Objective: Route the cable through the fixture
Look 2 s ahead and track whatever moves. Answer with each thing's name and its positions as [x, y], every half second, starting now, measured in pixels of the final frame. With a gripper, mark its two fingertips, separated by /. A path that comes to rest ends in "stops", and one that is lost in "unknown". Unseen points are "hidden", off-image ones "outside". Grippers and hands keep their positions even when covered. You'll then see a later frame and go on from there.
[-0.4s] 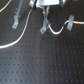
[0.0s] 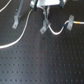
robot gripper: [45, 20]/[47, 20] [45, 17]/[47, 17] [45, 16]/[47, 16] [45, 16]/[47, 16] [44, 17]/[46, 17]

